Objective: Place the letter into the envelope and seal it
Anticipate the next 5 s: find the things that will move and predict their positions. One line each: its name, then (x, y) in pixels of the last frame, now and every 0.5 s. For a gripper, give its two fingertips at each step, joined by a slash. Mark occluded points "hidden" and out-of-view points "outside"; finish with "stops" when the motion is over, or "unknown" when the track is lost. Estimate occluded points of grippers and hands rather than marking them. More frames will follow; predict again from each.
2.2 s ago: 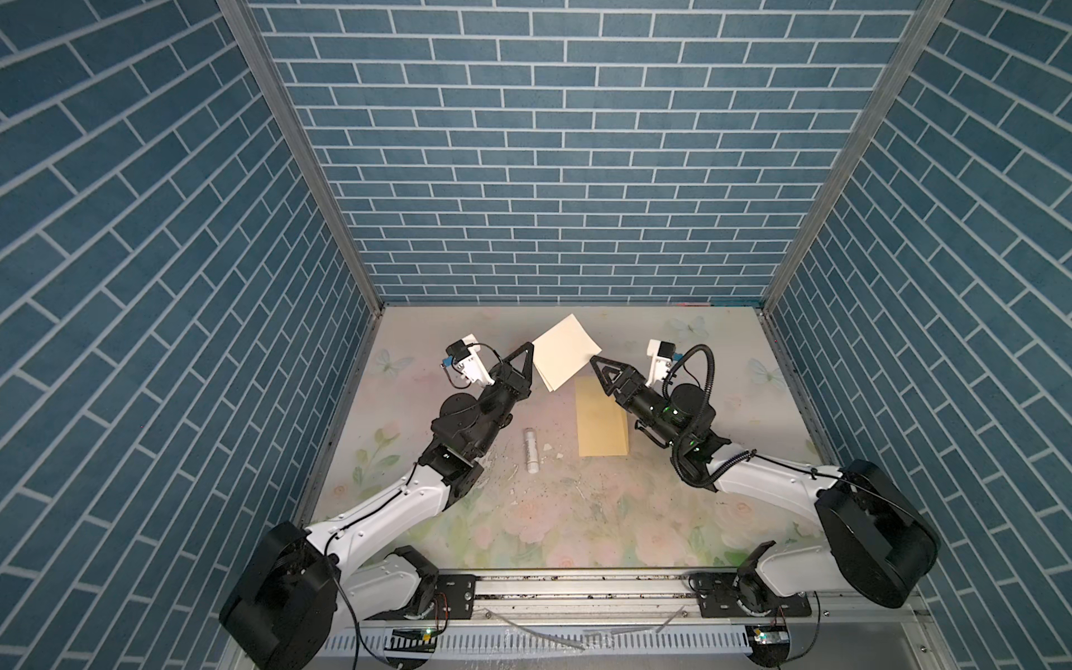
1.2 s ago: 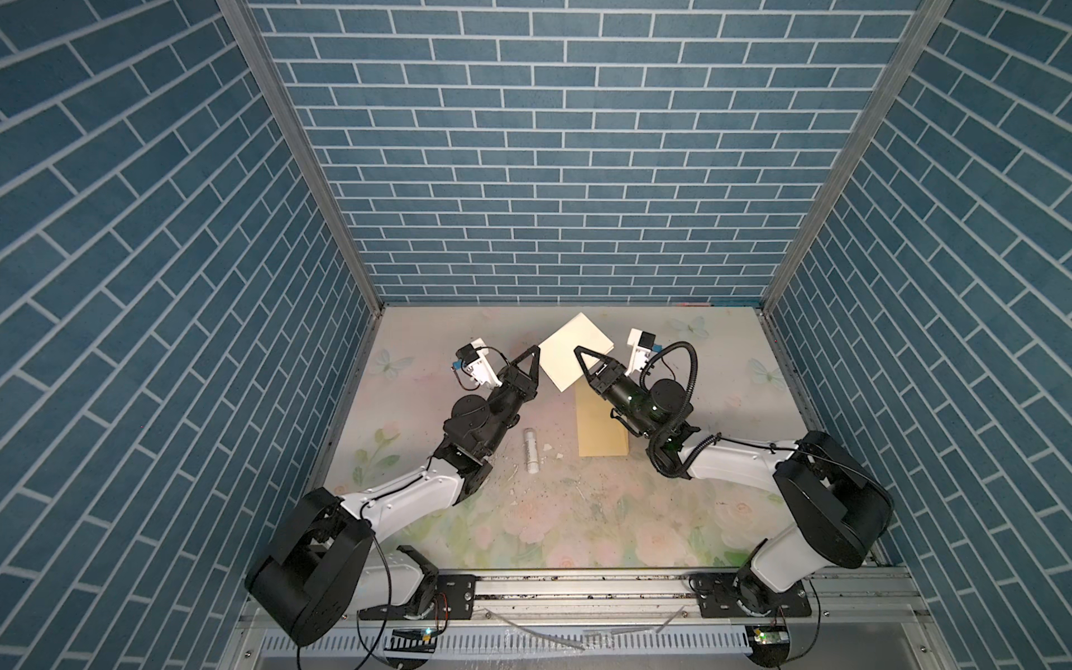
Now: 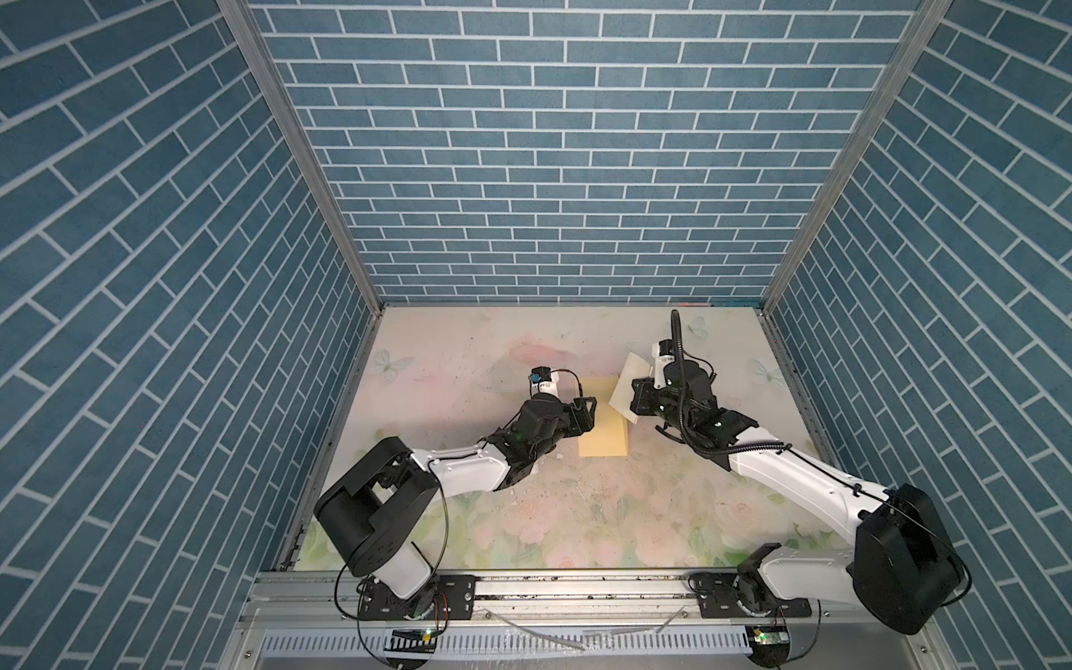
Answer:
white folded letter: (632, 387) (631, 394) (630, 400) (631, 403) (632, 406) (632, 409) (632, 410) (632, 409) (632, 407) (637, 402) (638, 401)
robot's right gripper: (633, 383)/(634, 383) (630, 383)/(631, 383) (635, 387)/(636, 387) (639, 392)/(639, 391) (637, 395)/(638, 395) (637, 401)/(638, 401) (638, 401)/(639, 401) (630, 400)/(631, 400) (622, 398)/(636, 398) (632, 386)/(653, 388) (644, 383)/(663, 386)

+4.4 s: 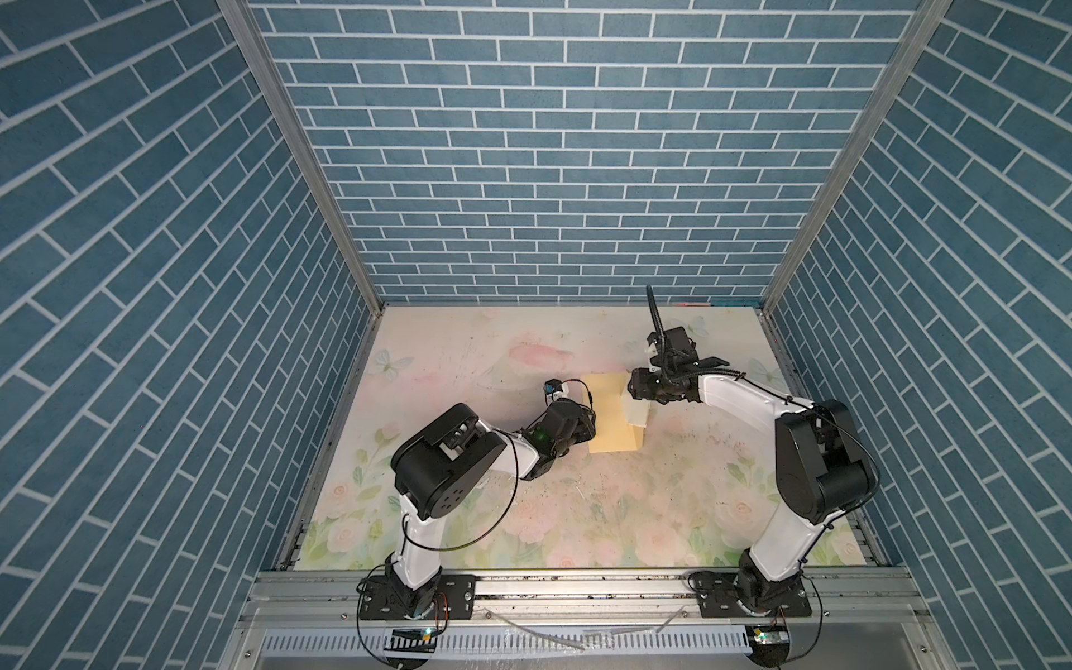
robot's right gripper: (629, 387)/(649, 389) (643, 383)/(663, 386) (649, 378)/(657, 380) (646, 380)/(646, 381) (638, 381)/(639, 381) (635, 380)/(642, 382) (634, 360)/(655, 363) (619, 391)/(644, 394) (621, 399)/(646, 402) (621, 404)/(646, 408) (613, 399)/(637, 404)

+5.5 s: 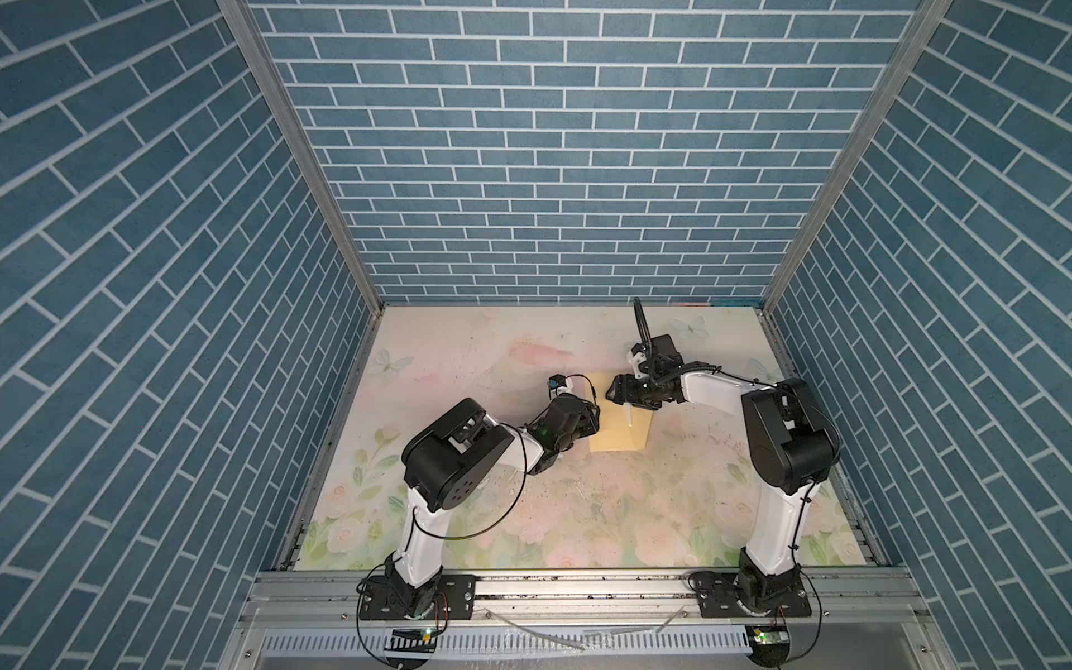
robot's left gripper: (586, 413)/(599, 410) (586, 413)/(599, 409) (586, 413)/(599, 409) (580, 406)/(605, 402) (612, 381)/(651, 389) (624, 383)/(662, 392) (632, 388)/(667, 397) (635, 390)/(652, 395) (636, 397)/(636, 397) (638, 372)/(639, 373) (627, 434)/(627, 435)
robot's right gripper: (606, 397)/(628, 401) (601, 395)/(623, 400) (601, 394)/(622, 399) (627, 355)/(655, 357) (662, 368)/(700, 373) (677, 378)/(717, 385) (690, 381)/(731, 390) (700, 385)/(742, 395) (706, 380)/(748, 390) (729, 376)/(775, 390) (727, 377)/(772, 391)

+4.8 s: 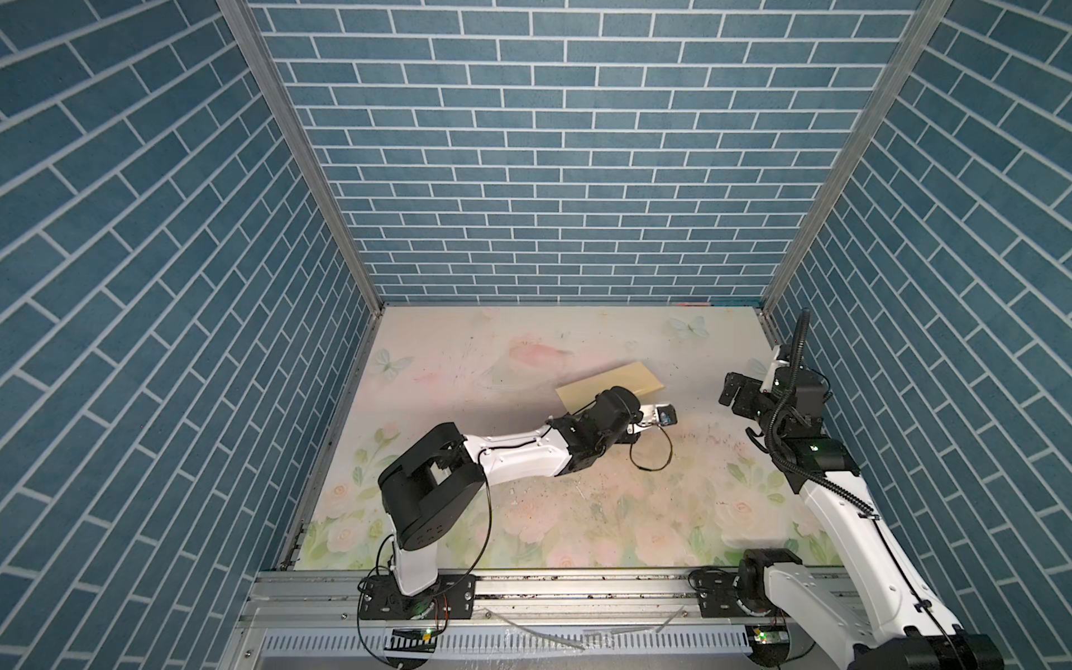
tan envelope: (610, 392) (609, 431) stops
white glue stick: hidden (531, 451) (531, 451) (531, 451) hidden hidden hidden hidden hidden (554, 410) (561, 410)
robot's left gripper: (634, 400)/(635, 401) (629, 448)/(628, 449) (626, 446)/(625, 459) (605, 415)/(620, 453) (535, 394)/(581, 412) (510, 434)/(548, 434) (518, 449)/(543, 448) (527, 452)/(542, 451) (530, 447)/(540, 446) (546, 406)/(556, 410) (561, 403)/(570, 411)
robot's right gripper: (729, 376)/(775, 390) (722, 379)/(765, 392) (705, 385)/(745, 396) (687, 388)/(722, 397) (668, 388)/(700, 395) (658, 389)/(690, 394) (655, 391)/(687, 396) (654, 389)/(686, 393) (653, 389)/(686, 393) (642, 381)/(670, 382) (605, 379)/(628, 372)

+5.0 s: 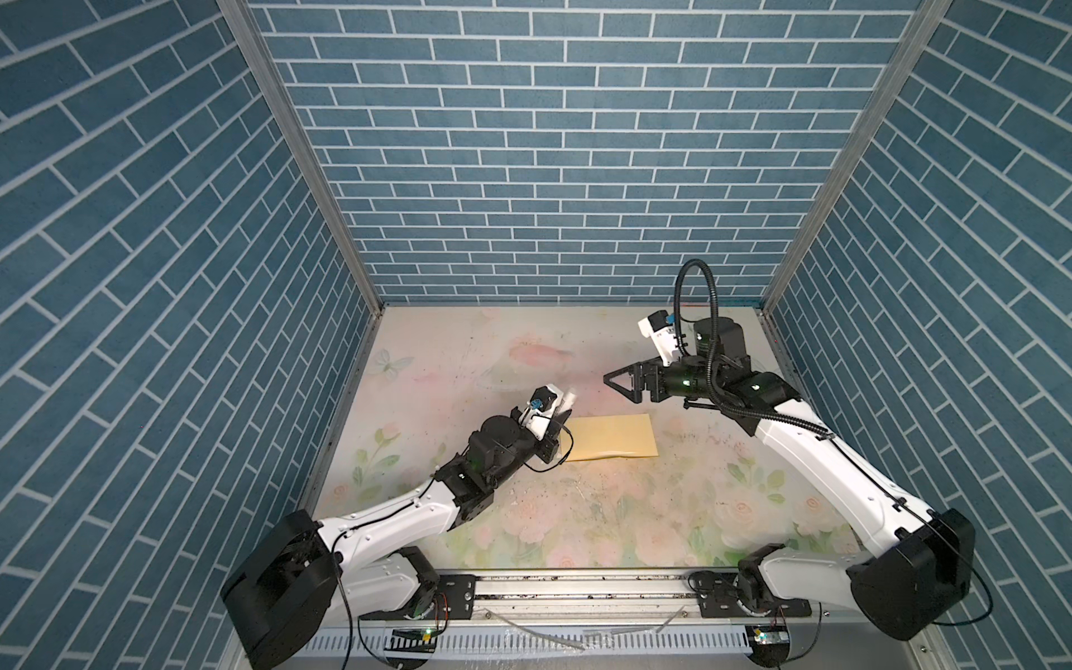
robot's right gripper: (605, 379)/(628, 372) (574, 395)/(588, 389) (571, 398)/(577, 396) (576, 397)/(581, 394) (600, 376)/(607, 374) (645, 366)/(654, 366) (646, 382)/(655, 382) (643, 383)/(656, 382) (640, 372)/(661, 371) (594, 366)/(616, 358) (567, 388)/(585, 379)

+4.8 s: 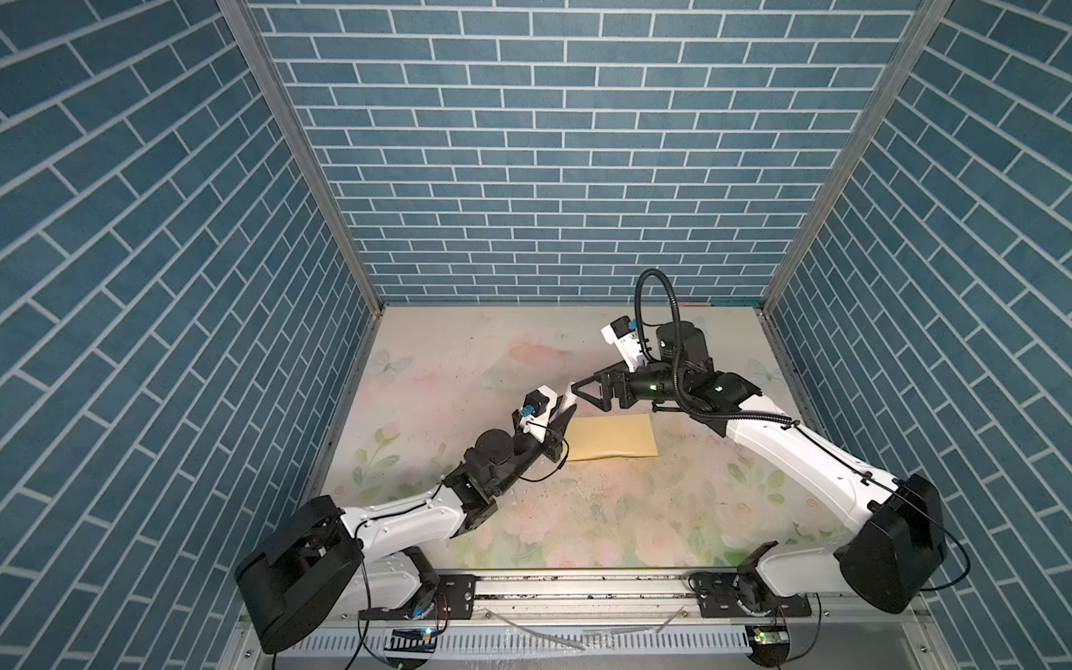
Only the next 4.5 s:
white glue stick: (563, 407) (563, 407) (565, 407) (572, 407) (577, 411) (574, 413) (569, 407) (561, 398) (549, 387) (536, 376)
robot's left gripper: (566, 399)/(576, 406) (566, 399)/(576, 406) (565, 399)/(575, 406) (562, 398)/(584, 416) (569, 406)/(585, 426) (574, 408)/(587, 423) (580, 411)/(586, 418) (550, 382)/(559, 383) (531, 370)/(538, 367) (531, 368)/(537, 364)
robot's right gripper: (573, 388)/(594, 377) (561, 392)/(572, 386) (563, 389)/(567, 386) (567, 389)/(572, 385) (571, 399)/(575, 394) (568, 405)/(572, 400) (567, 406)/(571, 400) (581, 390)/(601, 365) (548, 408)/(566, 382) (540, 394)/(553, 378)

